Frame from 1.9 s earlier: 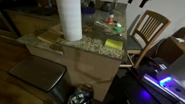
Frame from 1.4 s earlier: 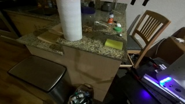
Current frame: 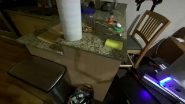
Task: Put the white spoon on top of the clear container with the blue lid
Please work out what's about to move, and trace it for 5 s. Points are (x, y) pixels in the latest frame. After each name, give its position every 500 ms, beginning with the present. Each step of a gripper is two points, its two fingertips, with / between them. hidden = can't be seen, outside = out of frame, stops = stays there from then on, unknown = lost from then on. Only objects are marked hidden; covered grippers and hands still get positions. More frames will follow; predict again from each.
black two-finger gripper: (137, 11)/(151, 12) (126, 7)/(139, 10) (125, 8)/(137, 11) (111, 16)/(121, 20) (105, 18)/(115, 22) (104, 19)/(113, 21) (103, 22)/(112, 23) (103, 25)/(111, 25) (102, 25)/(109, 25) (101, 25)/(107, 26) (102, 25)/(105, 25)

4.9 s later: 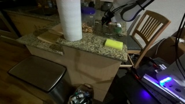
white plastic spoon: (101, 24) (102, 24) (103, 24) (101, 14) hidden hidden hidden hidden hidden (89, 8) (90, 5)
black two-finger gripper: (102, 25)/(105, 25) (103, 25)/(105, 25) (103, 25)/(105, 25) (101, 15)/(103, 15) (100, 1)/(102, 1) outside outside outside outside (90, 8)/(92, 8) (90, 6)/(92, 6)

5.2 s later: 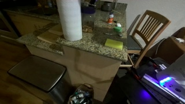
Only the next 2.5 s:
white plastic spoon: (90, 4) (93, 2) (94, 1) hidden hidden (88, 8)
black two-finger gripper: (90, 5)/(92, 5) (94, 3)/(96, 3) (95, 1)/(97, 1) outside outside (88, 10)/(92, 11)

